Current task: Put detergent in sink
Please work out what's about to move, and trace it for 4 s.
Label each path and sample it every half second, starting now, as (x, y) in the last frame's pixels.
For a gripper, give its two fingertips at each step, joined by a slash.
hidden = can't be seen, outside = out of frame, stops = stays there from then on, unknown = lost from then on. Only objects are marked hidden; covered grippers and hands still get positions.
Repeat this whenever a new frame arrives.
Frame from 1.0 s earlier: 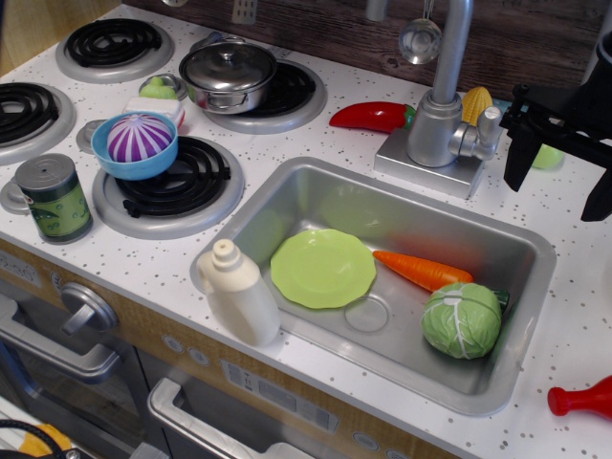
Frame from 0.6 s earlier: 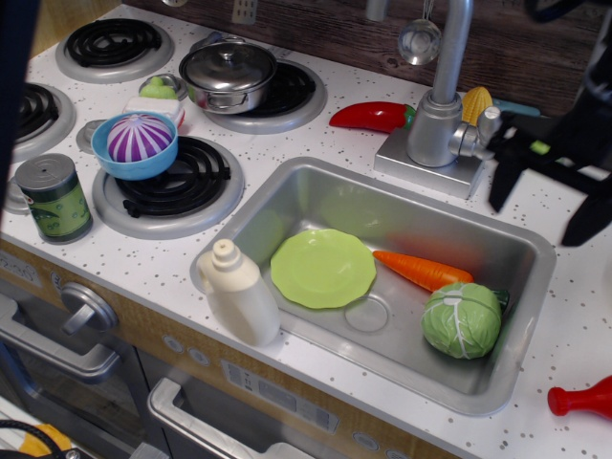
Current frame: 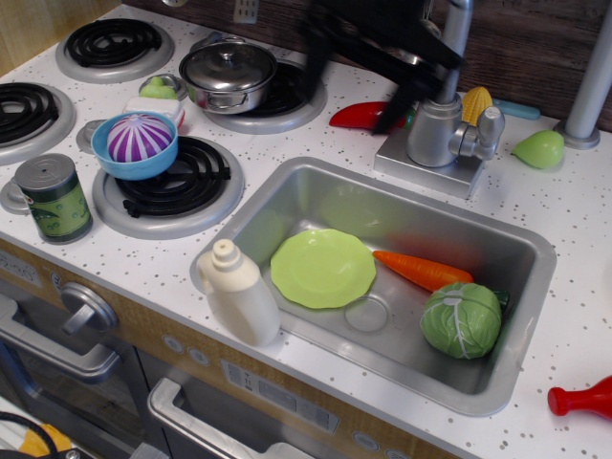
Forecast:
white detergent bottle: (240, 295) (240, 295) (240, 295) (240, 295) (245, 293) (246, 269) (264, 186) (318, 225) (335, 262)
black robot gripper: (307, 100)/(381, 133) (217, 123)/(296, 132) (198, 184)/(274, 169) (217, 270)/(286, 238) (222, 306)/(285, 273) (233, 290)/(279, 269) (248, 198)/(298, 191) (300, 236)/(348, 230) (310, 268)/(368, 263)

